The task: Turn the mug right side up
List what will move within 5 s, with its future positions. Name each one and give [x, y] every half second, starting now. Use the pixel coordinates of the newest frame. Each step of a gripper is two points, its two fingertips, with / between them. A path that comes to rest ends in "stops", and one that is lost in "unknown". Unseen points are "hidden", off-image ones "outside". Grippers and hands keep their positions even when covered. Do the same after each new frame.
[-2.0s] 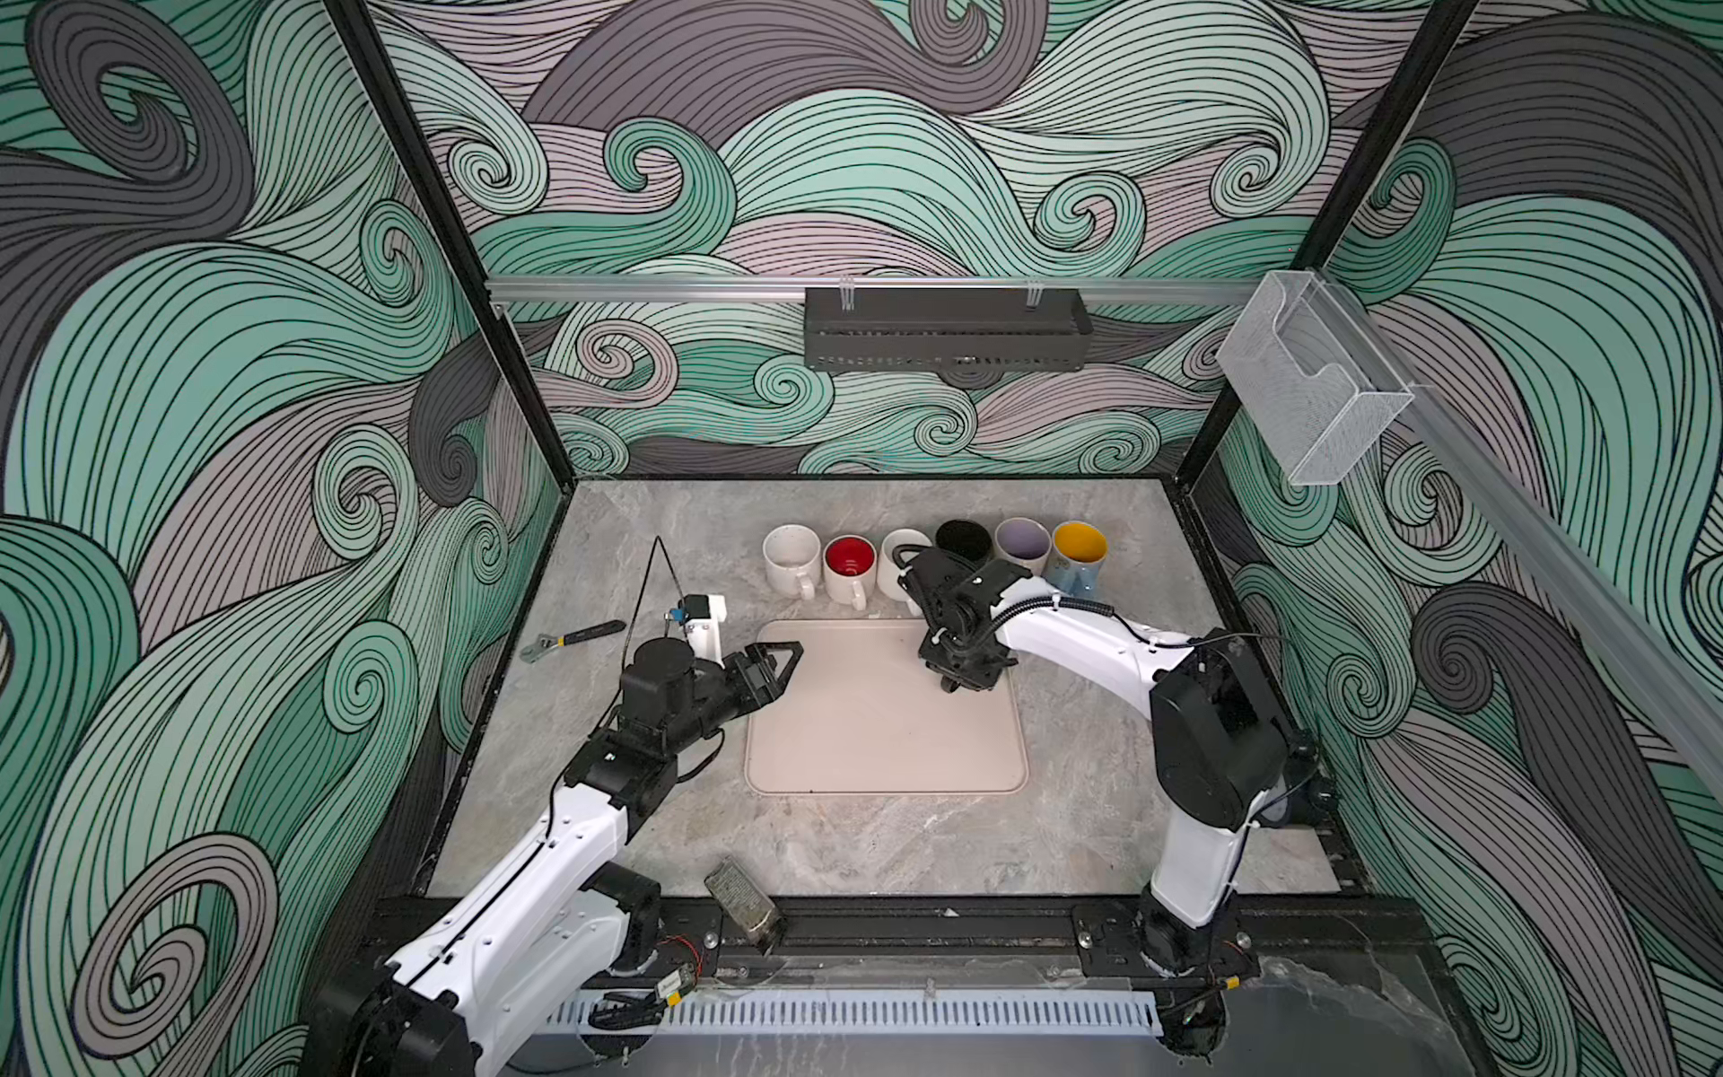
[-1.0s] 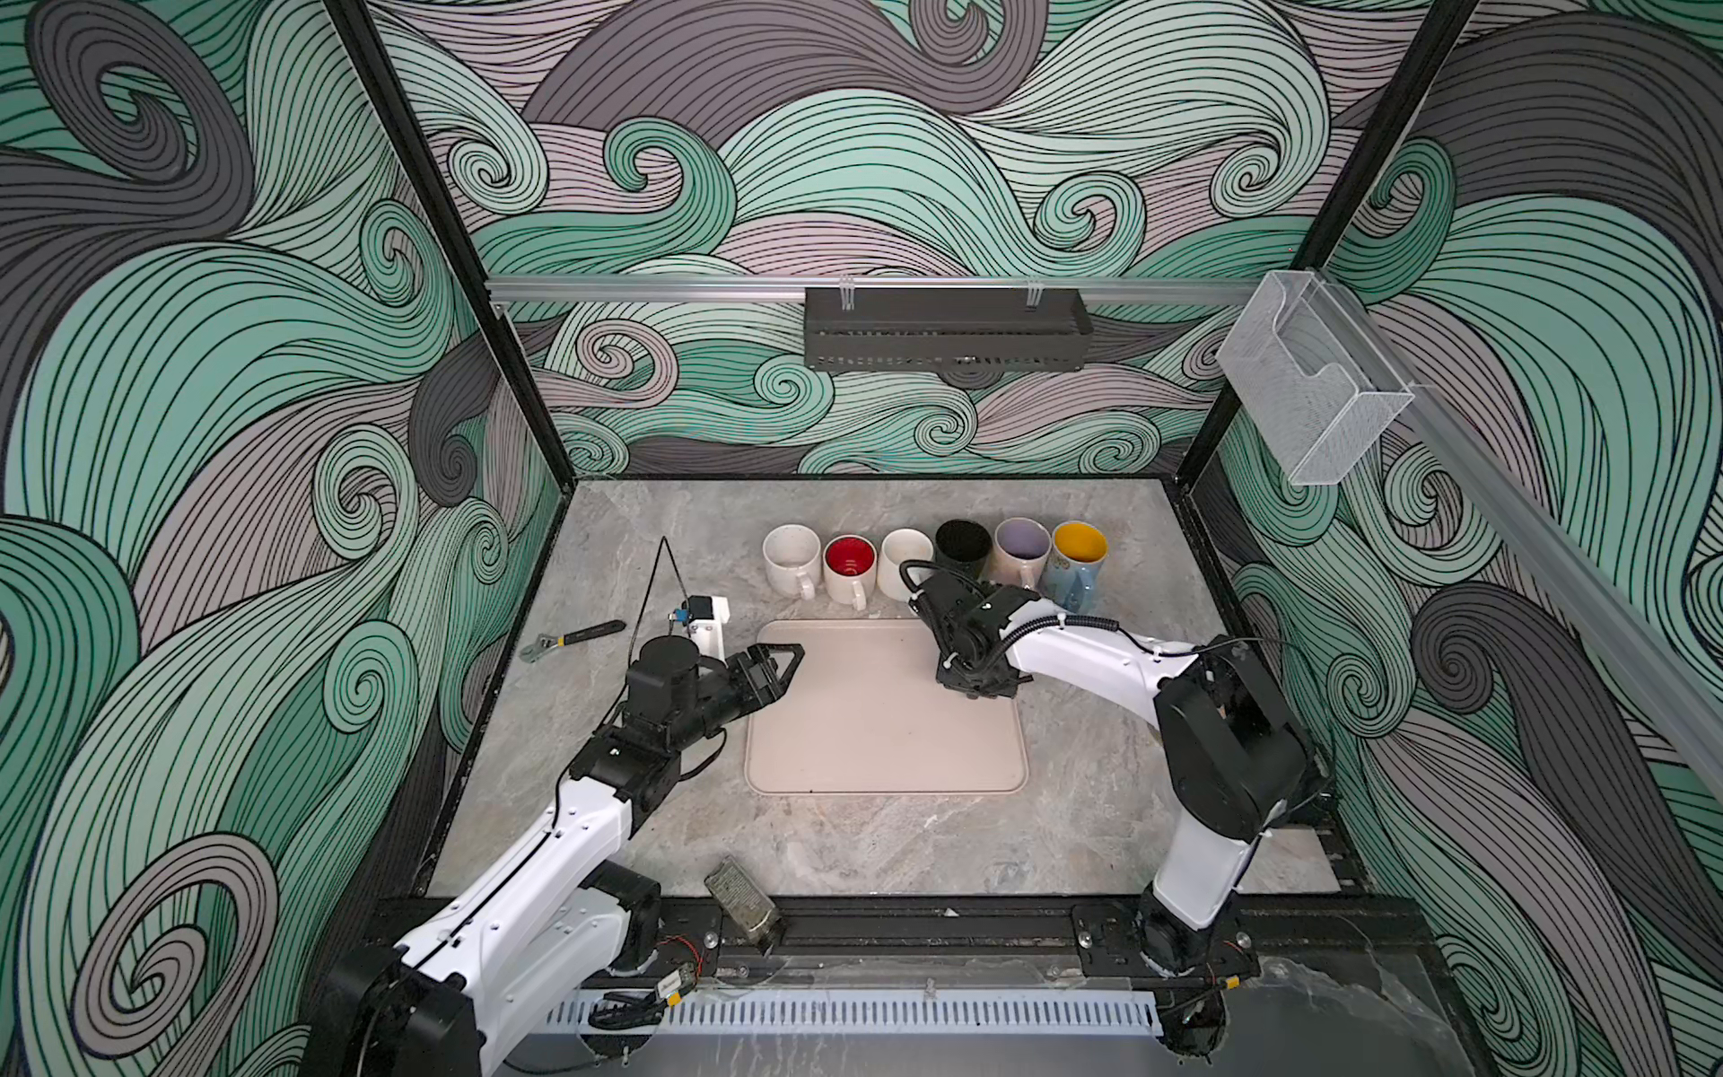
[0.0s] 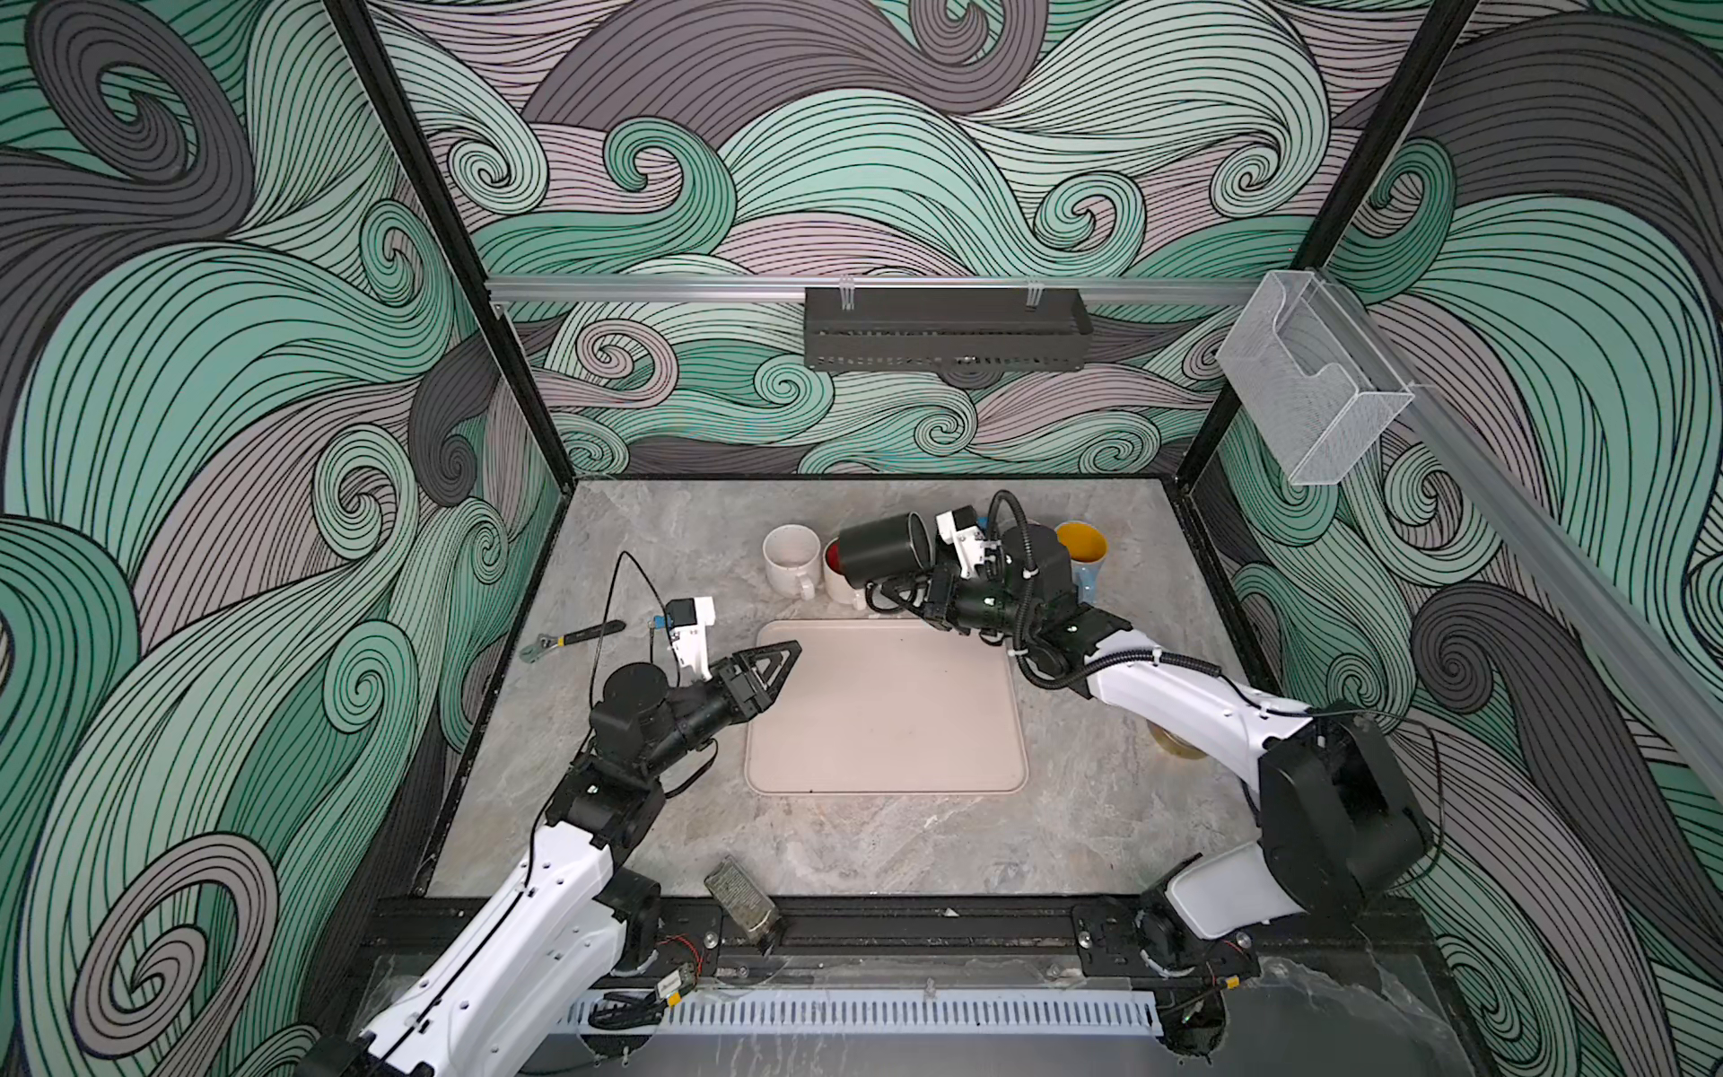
black mug: [883, 552] [848, 533] [828, 548] [814, 555] [806, 557] [799, 560] [794, 562] [790, 558] [783, 556] [766, 519] [745, 479]
robot's left gripper: [781, 654]/[798, 647] [796, 627]/[808, 614] [803, 601]/[810, 590] [809, 601]/[812, 596] [807, 601]/[808, 598] [800, 603]/[801, 601] [797, 605]/[802, 597] [798, 602]/[800, 597] [790, 602]/[792, 599] [775, 570]/[780, 567] [737, 512]/[747, 510]
robot's right gripper: [884, 589]/[888, 592] [852, 576]/[852, 579] [834, 591]/[834, 594] [821, 601]/[821, 604] [816, 601]/[816, 603] [818, 599]/[818, 603] [817, 602]/[817, 604] [806, 603]/[806, 606] [799, 604]/[798, 609] [805, 615]/[806, 622] [827, 616]/[842, 622]

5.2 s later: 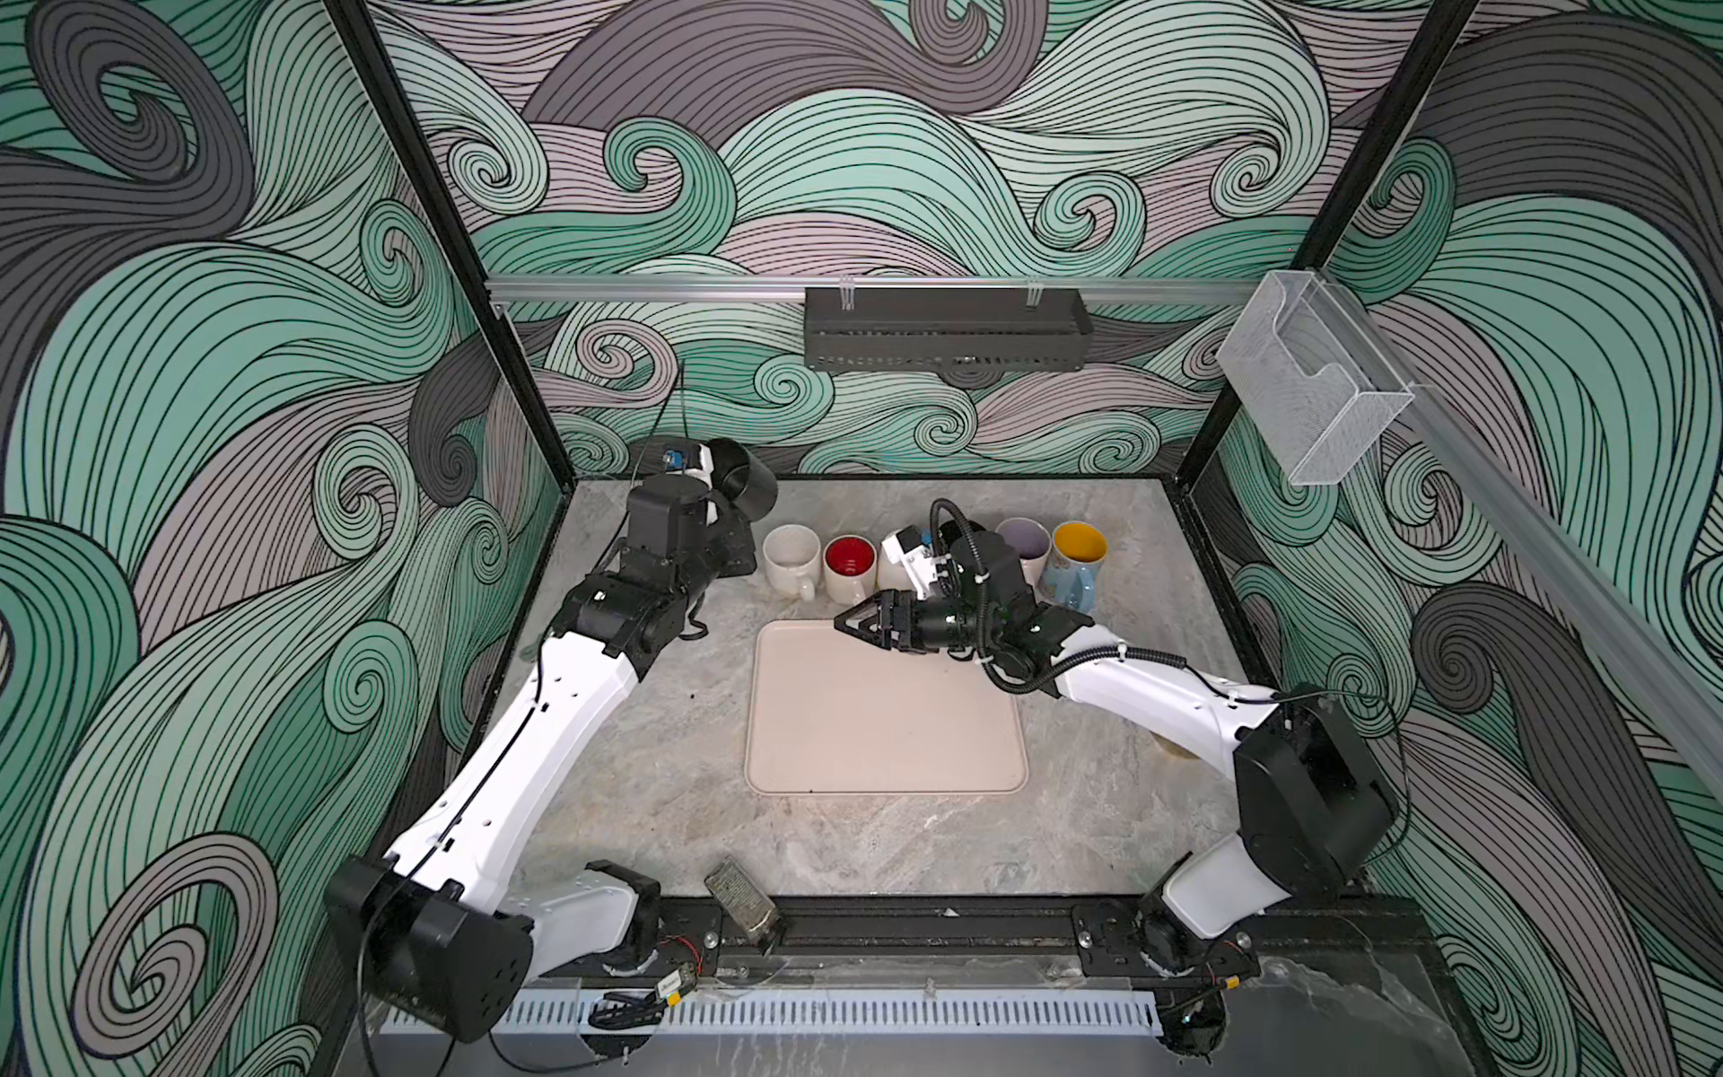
black mug: [738, 487] [723, 530] [725, 555] [733, 567] stops
robot's left gripper: [728, 520]/[739, 519] [712, 549]/[723, 548] [720, 568]/[729, 566] [730, 589]/[739, 586] [735, 601]/[743, 598] [738, 601]/[751, 599] [712, 589]/[759, 583] [678, 586]/[750, 576] [616, 648]/[687, 626] [570, 653]/[631, 626] [615, 632]/[678, 618]
robot's right gripper: [837, 623]/[858, 628] [854, 620]/[877, 626] [860, 614]/[882, 622] [864, 621]/[885, 629] [867, 622]/[889, 630] [867, 623]/[888, 631] [874, 628]/[896, 635] [945, 600]/[1001, 600] [1033, 603]/[1106, 609] [1032, 603]/[1104, 606] [1098, 603]/[1168, 614]

